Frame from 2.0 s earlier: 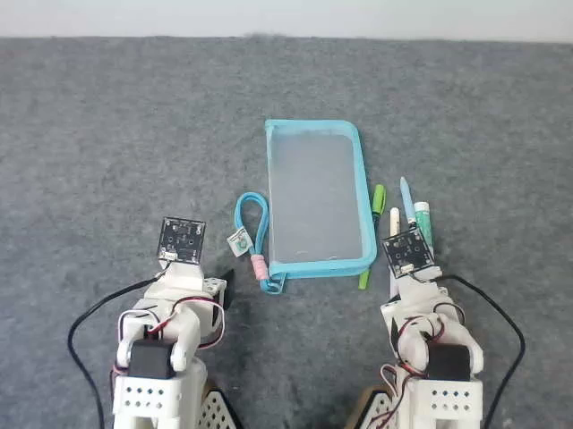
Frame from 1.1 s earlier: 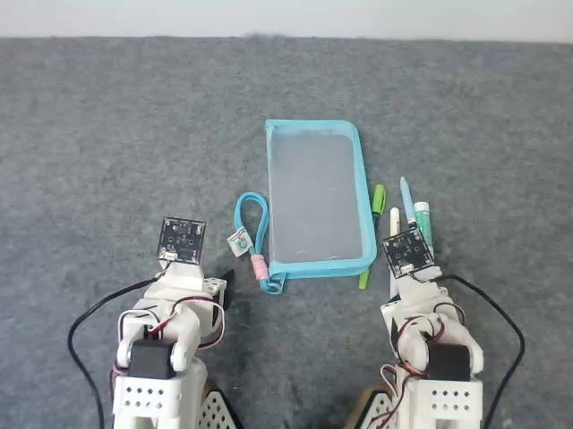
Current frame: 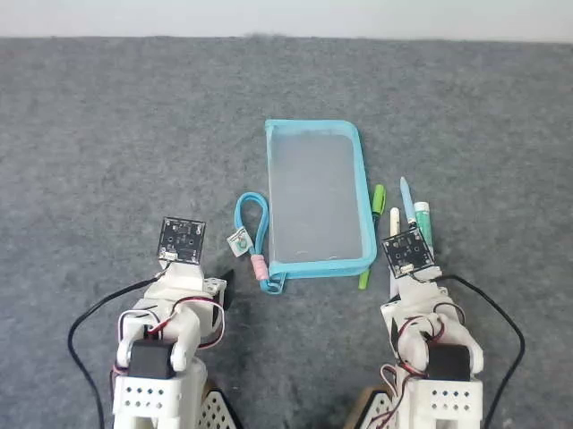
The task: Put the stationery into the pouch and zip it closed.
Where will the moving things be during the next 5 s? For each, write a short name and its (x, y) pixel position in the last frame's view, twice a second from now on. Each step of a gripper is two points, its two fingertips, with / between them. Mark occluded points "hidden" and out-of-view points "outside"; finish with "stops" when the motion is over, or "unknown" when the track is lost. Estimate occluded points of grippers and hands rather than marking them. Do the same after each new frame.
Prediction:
mesh zipper pouch with blue trim: (317, 198) (317, 198) (317, 198) (317, 198) (317, 198) (317, 198) (317, 198) (318, 197) (324, 193) (324, 193) (325, 186)
left gripper: (226, 271)/(232, 270) (226, 271)/(232, 270) (226, 271)/(232, 270) (219, 268)/(225, 267) (186, 258)/(193, 256) (164, 257)/(170, 255) (154, 259)/(161, 258) (138, 264)/(144, 263) stops
right gripper: (394, 273)/(400, 270) (394, 273)/(400, 270) (394, 273)/(400, 270) (395, 273)/(401, 270) (401, 274)/(407, 270) (389, 263)/(397, 257) (292, 247)/(306, 233) (257, 260)/(275, 241) (266, 257)/(276, 247) (267, 251)/(272, 244) (271, 200)/(278, 194)

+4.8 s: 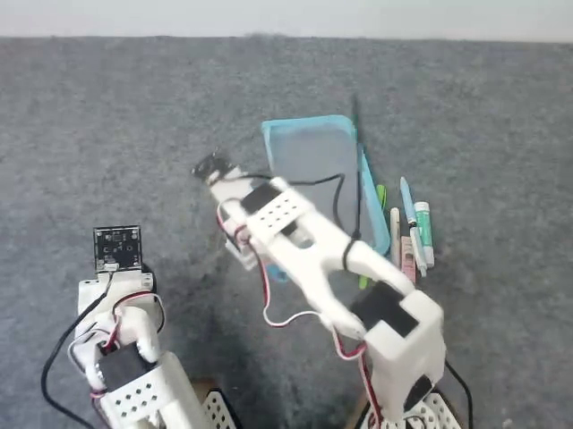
mesh zipper pouch with blue trim: (324, 193) (326, 175) (371, 152) (338, 245) (327, 270) (327, 270) (320, 268) (296, 261) (258, 246) (228, 235) (228, 235)
white pastel pen: (395, 264) hidden (395, 264) (395, 264) (395, 264) (395, 264) (394, 264) (391, 264) (386, 263) stops
right gripper: (263, 233)/(269, 227) (282, 151)/(290, 146) (413, 178)/(421, 178) (424, 217)/(438, 216) (395, 215)/(416, 211) (402, 246)/(417, 234) (407, 271)/(415, 253) (386, 257)/(396, 240) (354, 224)/(368, 209) (322, 198)/(340, 185) (314, 197)/(328, 188)

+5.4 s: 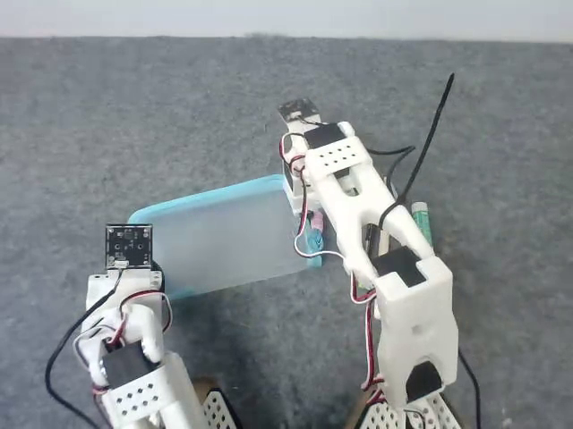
mesh zipper pouch with blue trim: (228, 235) (235, 227) (253, 188) (235, 202) (269, 219) (303, 236) (317, 243) (317, 243) (312, 190) (310, 175) (310, 172)
right gripper: (312, 195)/(322, 190) (343, 177)/(350, 174) (325, 93)/(333, 90) (195, 139)/(204, 129) (237, 176)/(250, 165) (279, 212)/(296, 200) (295, 233)/(313, 218) (296, 280)/(305, 262) (286, 237)/(301, 223) (310, 212)/(328, 202) (344, 198)/(362, 190)

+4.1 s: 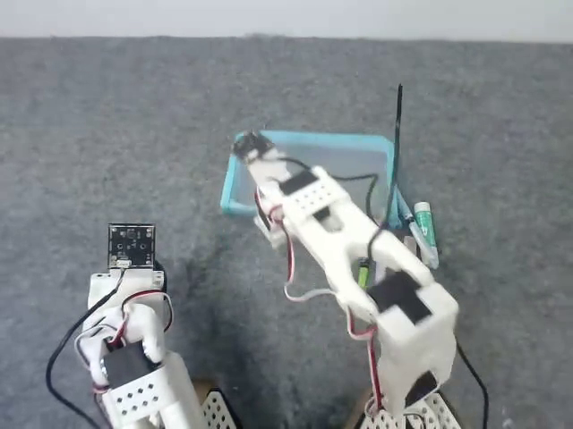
mesh zipper pouch with blue trim: (311, 177) (310, 174) (309, 172) (309, 169) (271, 180) (247, 186) (245, 187) (245, 187) (245, 187) (245, 186) (241, 179)
green and black marker: (371, 236) (370, 237) (369, 237) (368, 238) (350, 245) (339, 249) stops
white pastel pen: (382, 263) (382, 263) (381, 263) (381, 263) (373, 271) (368, 275) stops
right gripper: (283, 223)/(300, 211) (317, 209)/(335, 199) (350, 195)/(369, 188) (384, 181)/(404, 176) (335, 200)/(353, 192) (308, 219)/(327, 209) (314, 238)/(337, 227) (317, 242)/(344, 234) (317, 244)/(346, 235) (316, 243)/(344, 235) (314, 241)/(334, 235)

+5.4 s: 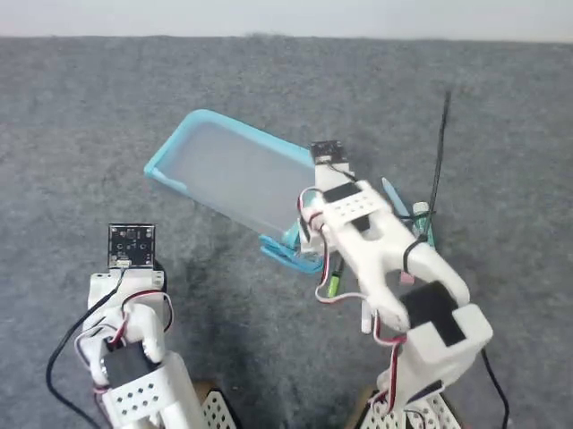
mesh zipper pouch with blue trim: (239, 175) (237, 179) (235, 183) (233, 185) (232, 187) (228, 183) (235, 184) (238, 185) (232, 183) stops
left gripper: (149, 260)/(155, 259) (141, 246)/(149, 245) (133, 232)/(143, 231) (173, 232)/(194, 239) (212, 232)/(245, 246) (218, 228)/(255, 244) (202, 221)/(239, 232) (212, 227)/(251, 241) (216, 226)/(258, 240) (211, 221)/(255, 233) (210, 220)/(256, 232)
right gripper: (329, 241)/(337, 239) (313, 235)/(320, 231) (297, 229)/(304, 223) (291, 231)/(297, 225) (284, 233)/(290, 227) (283, 233)/(289, 226) (299, 240)/(305, 233) (301, 238)/(308, 232) (286, 234)/(292, 228) stops

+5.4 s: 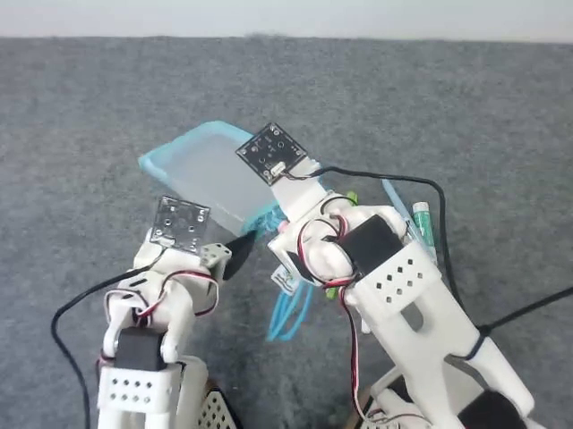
mesh zipper pouch with blue trim: (227, 181) (295, 199) (332, 211) (348, 221) (343, 220) (305, 204) (266, 187) (240, 177) (235, 176) stops
light blue pen: (410, 225) (412, 226) (419, 231) (428, 240) (434, 245) (433, 247) (432, 248) (432, 248) (430, 249) (426, 247) (424, 241)
green and white glue stick: (425, 235) (425, 235) (431, 236) (442, 236) (448, 237) (449, 237) (451, 238) (451, 238) hidden hidden hidden
small pink rectangular case: hidden (408, 260) (408, 262) (408, 264) (407, 265) hidden hidden hidden (402, 273) stops
left gripper: (209, 220)/(256, 231) (194, 216)/(245, 224) (210, 223)/(251, 229) (249, 237)/(270, 242) (259, 240)/(267, 244) (225, 227)/(233, 229) (192, 215)/(199, 215) (170, 207)/(176, 206) stops
right gripper: (286, 232)/(293, 226) (286, 271)/(292, 264) (283, 297)/(287, 288) (276, 313)/(280, 304) (282, 313)/(285, 305) (306, 290)/(310, 282) (330, 267)/(336, 260) (376, 254)/(389, 246) (427, 255)/(449, 245) (433, 252)/(455, 243) (436, 247)/(457, 239)

